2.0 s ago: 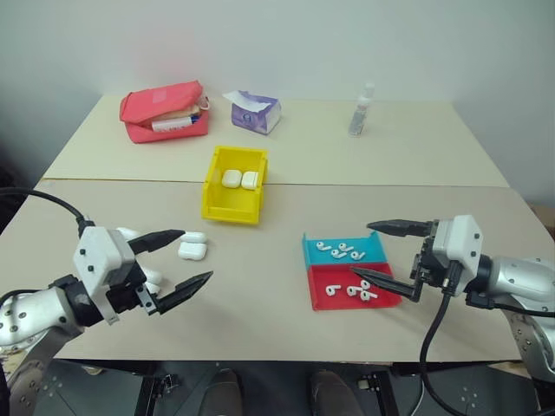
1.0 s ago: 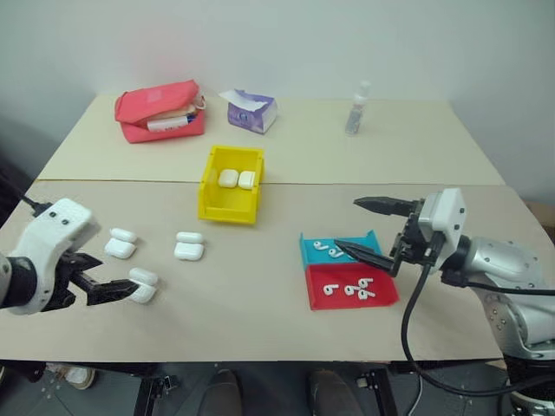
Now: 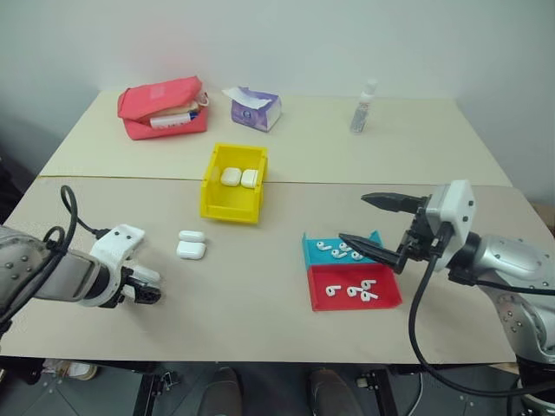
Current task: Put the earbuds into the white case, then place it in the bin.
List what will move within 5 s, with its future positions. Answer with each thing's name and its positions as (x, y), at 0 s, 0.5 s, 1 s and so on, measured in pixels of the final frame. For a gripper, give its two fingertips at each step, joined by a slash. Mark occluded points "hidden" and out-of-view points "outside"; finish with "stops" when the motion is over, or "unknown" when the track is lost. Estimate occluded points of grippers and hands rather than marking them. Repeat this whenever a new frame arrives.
white earbud charging case: (142, 285) (142, 285) (141, 280) (154, 238) (230, 163) (280, 184) (287, 201) stops
white earbud: (368, 296) (368, 296) (368, 296) (368, 296) (368, 296) (368, 296) (368, 296) (368, 296) (368, 296) (368, 296) (366, 274)
left gripper: (132, 274)/(160, 296) (134, 275)/(161, 297) (134, 272)/(161, 292) (145, 235)/(172, 250) (224, 166)/(253, 179) (277, 180)/(300, 217) (283, 195)/(307, 236) stops
right gripper: (361, 198)/(338, 235) (364, 197)/(341, 235) (363, 196)/(341, 234) (365, 192)/(341, 230) (369, 203)/(349, 240) (363, 275)/(361, 303) (367, 285)/(364, 313) (366, 286)/(365, 309) (365, 288)/(364, 307) (366, 292)/(364, 302) (366, 270)/(362, 280)

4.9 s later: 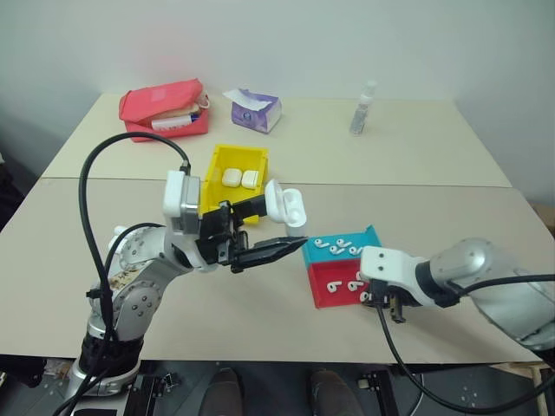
white earbud charging case: (286, 205) (285, 187) (291, 187) (296, 186) (300, 185) (298, 183) (290, 183) (277, 187) (275, 189) stops
white earbud: (367, 296) (364, 182) (327, 170) (305, 165) (306, 173) (303, 173) (295, 172) (281, 176) (278, 178) stops
left gripper: (283, 201)/(308, 239) (283, 183)/(304, 218) (288, 182)/(308, 218) (293, 182)/(312, 218) (297, 180)/(315, 218) (295, 178)/(314, 215) (287, 177)/(307, 213) (274, 182)/(296, 217) (272, 184)/(294, 219) stops
right gripper: (367, 293)/(364, 302) (363, 179)/(356, 190) (326, 166)/(317, 178) (303, 160)/(291, 178) (299, 165)/(283, 210) (315, 166)/(299, 212) (328, 192)/(326, 228) (339, 221)/(346, 245) (340, 231)/(345, 248) (339, 236)/(343, 249) (337, 238)/(338, 250)

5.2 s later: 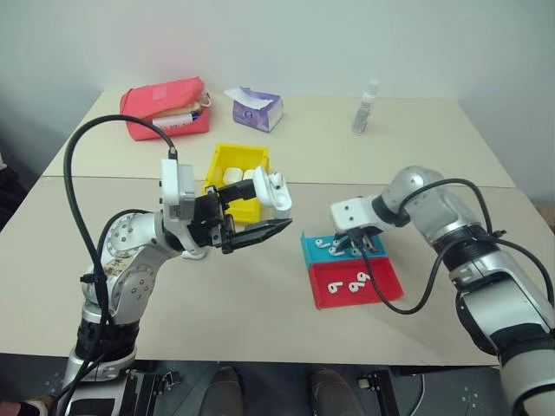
white earbud charging case: (272, 191) (281, 190) (289, 189) (291, 187) (287, 190) (288, 190) (292, 186) (293, 179) (295, 189) (309, 205) (303, 201)
white earbud: (276, 180) (285, 179) (295, 178) (297, 177) (293, 180) (293, 180) (297, 175) (298, 169) (300, 179) (313, 197) hidden
white earbud: (340, 244) (326, 219) (309, 194) (301, 187) (305, 180) (302, 177) (299, 177) (301, 182) (302, 195) (316, 211) hidden
left gripper: (270, 185)/(291, 220) (278, 184)/(299, 220) (286, 183)/(306, 218) (289, 181)/(307, 218) (285, 184)/(304, 221) (285, 185)/(304, 221) (289, 181)/(309, 216) (290, 175)/(309, 211) (291, 184)/(309, 218) (305, 197)/(319, 231) (297, 189)/(312, 219)
right gripper: (336, 238)/(336, 250) (324, 214)/(322, 225) (309, 190)/(304, 202) (302, 183)/(294, 196) (306, 175)/(299, 187) (303, 172)/(296, 183) (301, 170)/(292, 185) (304, 169)/(291, 202) (305, 171)/(296, 199) (295, 168)/(292, 173) (302, 185)/(300, 191)

